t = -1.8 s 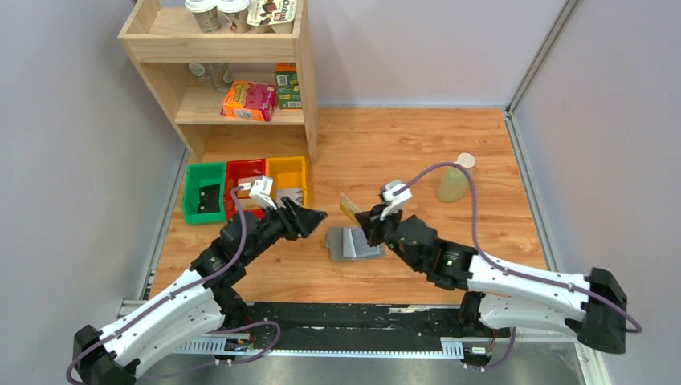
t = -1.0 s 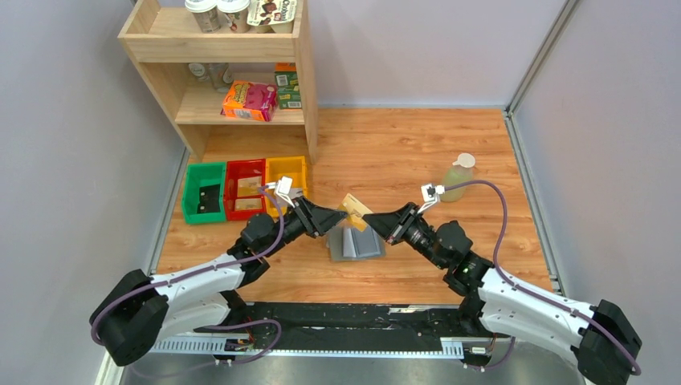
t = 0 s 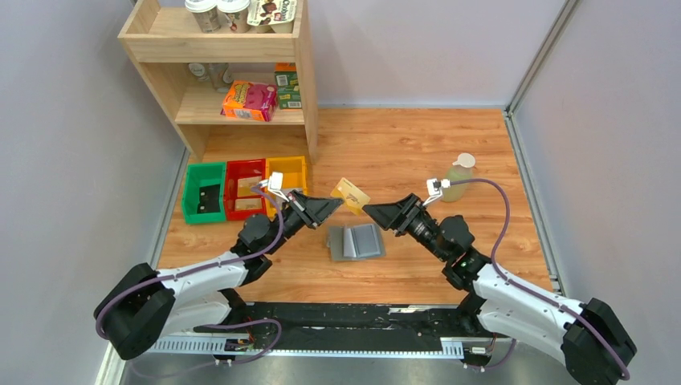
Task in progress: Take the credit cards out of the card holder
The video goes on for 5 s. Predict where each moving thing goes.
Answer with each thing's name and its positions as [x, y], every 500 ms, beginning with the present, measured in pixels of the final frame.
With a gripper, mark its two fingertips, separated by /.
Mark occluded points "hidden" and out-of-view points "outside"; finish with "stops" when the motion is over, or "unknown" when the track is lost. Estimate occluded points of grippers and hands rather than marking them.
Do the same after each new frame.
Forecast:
gold credit card: [350, 196] [307, 178] [267, 180] [244, 182] [246, 184] stops
robot's left gripper: [341, 198]/[341, 198] [291, 180]/[291, 180] [241, 184]/[241, 184] [240, 182]/[240, 182] [248, 182]/[250, 181] [227, 180]/[240, 170] [271, 196]/[287, 192] [321, 225]/[339, 229] [329, 227]/[347, 233] [328, 244]/[336, 246] [333, 251]/[337, 252]
robot's right gripper: [365, 205]/[373, 208] [379, 207]/[399, 206] [386, 217]/[409, 213] [389, 218]/[412, 212] [387, 219]/[411, 213] [385, 222]/[409, 216] [372, 231]/[397, 228] [371, 239]/[383, 238] [368, 241]/[379, 241] stops

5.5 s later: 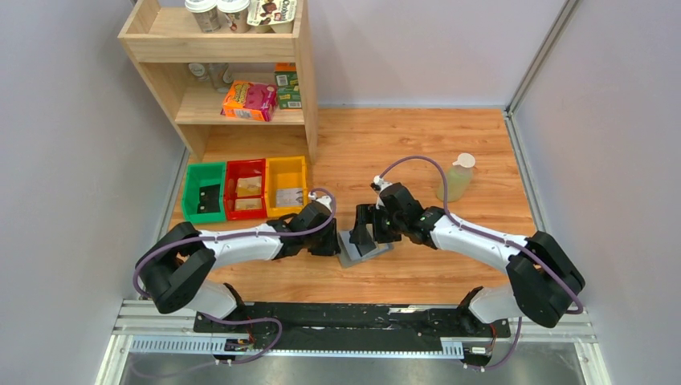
robot's left gripper: [336, 250]/[340, 251] [323, 246]/[334, 246] [337, 219]/[348, 219] [363, 216]/[371, 216] [350, 247]/[357, 246] [352, 247]/[358, 246] [355, 245]/[361, 242] stops
robot's right gripper: [351, 240]/[374, 237] [354, 239]/[376, 237] [355, 238]/[377, 235] [374, 234]/[389, 233] [373, 234]/[383, 234] [369, 234]/[375, 234] [368, 237]/[373, 237] stops

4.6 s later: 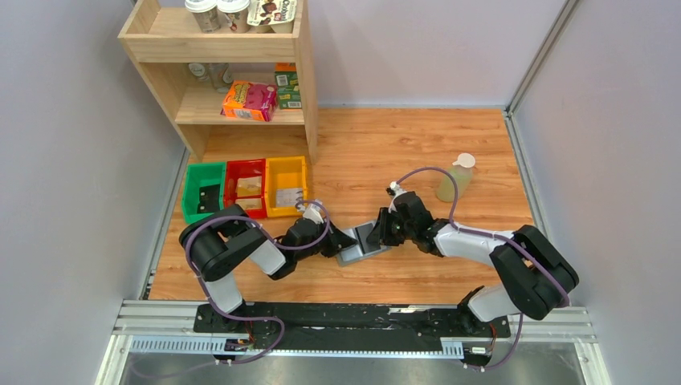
black credit card: [368, 238] [368, 238] [368, 237] [365, 238] [364, 237] [362, 239] [359, 242] [354, 243] [347, 245] [342, 247] [337, 245]
grey card holder: [361, 242] [361, 242] [361, 242] [360, 242] [359, 241] [357, 243] [354, 246] [352, 247] [351, 247] [350, 247] [343, 246]
robot's left gripper: [357, 241]/[357, 241] [359, 240]/[363, 237] [357, 242]/[363, 237] [357, 242]/[363, 237] [358, 239]/[359, 238] [355, 242]/[355, 242] [354, 243]/[354, 243] [348, 246]/[348, 246] [343, 248]/[343, 248] stops

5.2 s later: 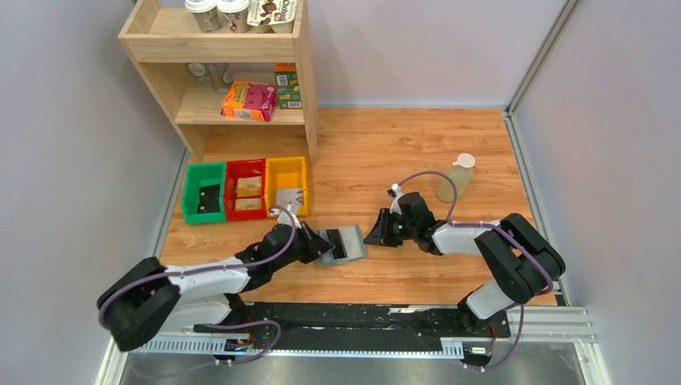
robot's left gripper: [333, 244]/[333, 244] [315, 228]/[315, 228] [322, 248]/[322, 248] [341, 247]/[341, 247] [329, 245]/[329, 245] [324, 249]/[324, 249] [337, 247]/[337, 247] [314, 252]/[328, 248] [293, 251]/[307, 245] [322, 236]/[332, 234] [323, 252]/[332, 249]
robot's right gripper: [364, 239]/[368, 240] [355, 228]/[377, 221] [352, 240]/[372, 229] [349, 248]/[357, 244] [343, 246]/[348, 244] stops

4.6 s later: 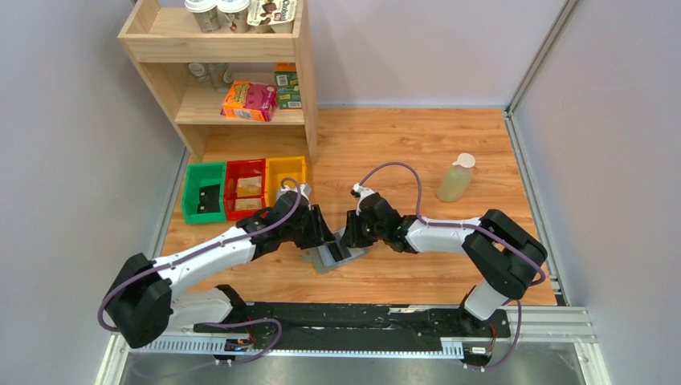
black credit card: [333, 248] [333, 248] [333, 249] [326, 247] [319, 245] [312, 240] [312, 238] [313, 239] [323, 224] [332, 211] [333, 221]
robot's left gripper: [326, 241]/[335, 239] [324, 253]/[333, 250] [325, 244]/[330, 240] [328, 237]/[328, 237] [317, 235]/[317, 235] [303, 224]/[303, 224] [305, 227]/[305, 227] [306, 228]/[306, 228] [292, 225]/[309, 213] [290, 216]/[307, 213] [317, 216]/[326, 219]
robot's right gripper: [342, 242]/[347, 241] [342, 242]/[347, 241] [342, 241]/[346, 240] [342, 241]/[346, 240] [341, 242]/[347, 240] [332, 251]/[357, 235] [316, 274]/[333, 244] [312, 250]/[315, 245] [318, 235]/[318, 235] [335, 211]/[335, 211] [341, 223]/[341, 223]

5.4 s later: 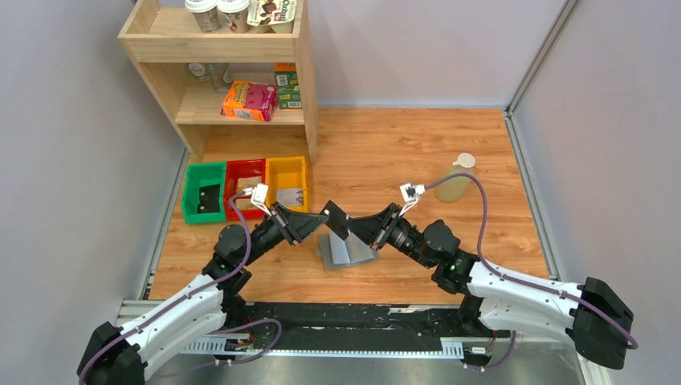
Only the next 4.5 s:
black credit card: [336, 219] [335, 211] [279, 188] [209, 190] [208, 191] [209, 193] [210, 198] hidden [210, 198] [210, 198]
robot's left gripper: [325, 216]/[326, 217] [322, 209]/[322, 209] [268, 188]/[268, 188] [200, 190]/[200, 190] [195, 185]/[195, 185] [196, 185]/[201, 181] [185, 192]/[201, 179] [246, 193]/[266, 187] [308, 230]/[328, 231] [316, 237]/[337, 240]
robot's right gripper: [344, 221]/[344, 221] [353, 214]/[362, 212] [368, 221]/[389, 216] [379, 229]/[401, 219] [383, 234]/[406, 221] [385, 236]/[408, 222] [384, 239]/[408, 226] [374, 242]/[399, 234] [364, 242]/[380, 238] [358, 246]/[371, 243]

